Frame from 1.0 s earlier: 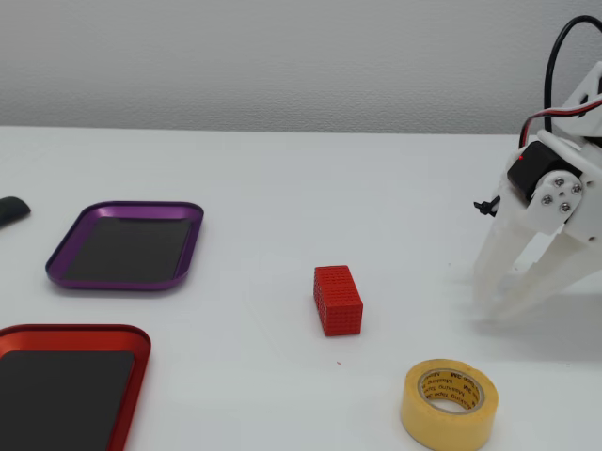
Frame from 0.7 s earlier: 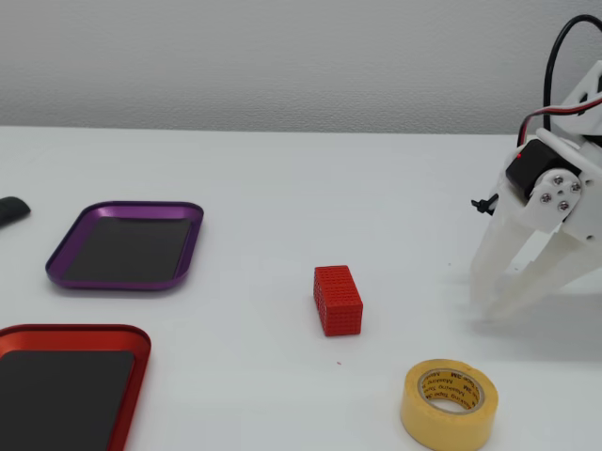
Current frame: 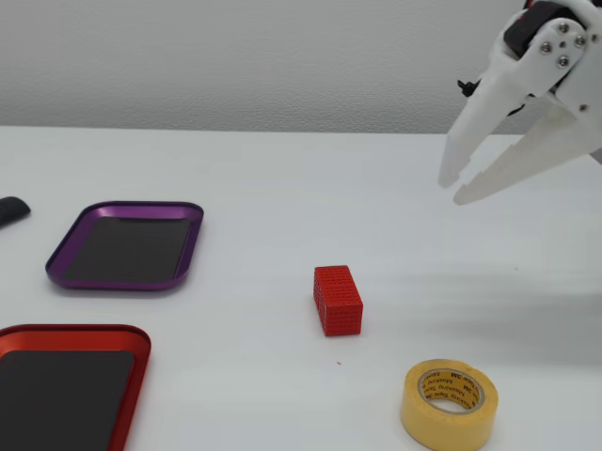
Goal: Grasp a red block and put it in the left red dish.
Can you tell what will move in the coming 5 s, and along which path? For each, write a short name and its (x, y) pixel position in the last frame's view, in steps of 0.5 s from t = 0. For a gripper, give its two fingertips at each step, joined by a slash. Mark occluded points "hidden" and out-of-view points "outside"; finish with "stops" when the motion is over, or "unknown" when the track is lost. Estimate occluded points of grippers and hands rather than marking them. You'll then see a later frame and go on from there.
red block: (338, 300) (338, 300) (338, 300) (352, 290) (340, 182) (229, 230) (80, 362) (49, 426) (34, 437) (19, 439) (19, 439)
white robot gripper: (444, 185)/(457, 201) (320, 250)/(420, 265) (296, 298)/(399, 311) (317, 298)/(388, 306) (307, 191)/(360, 222) (195, 249)/(250, 280) (43, 389)/(105, 401) (22, 428)/(88, 427) (50, 280)/(131, 291) (109, 137)/(198, 163) (271, 184)/(339, 207)

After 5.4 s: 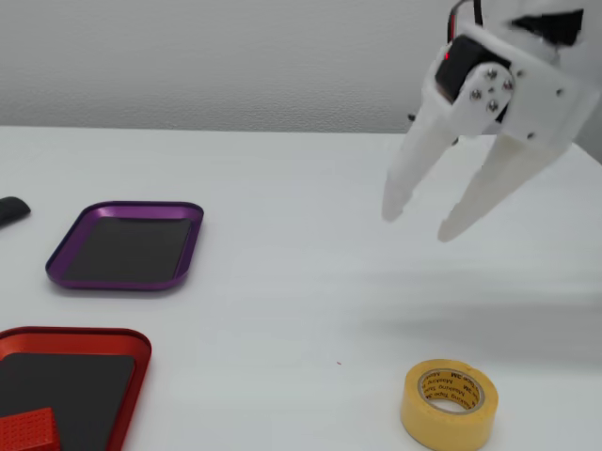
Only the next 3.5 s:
white robot gripper: (389, 219)/(443, 239) (419, 256)/(457, 274) (449, 285)/(470, 300) (469, 301)/(481, 315) stops

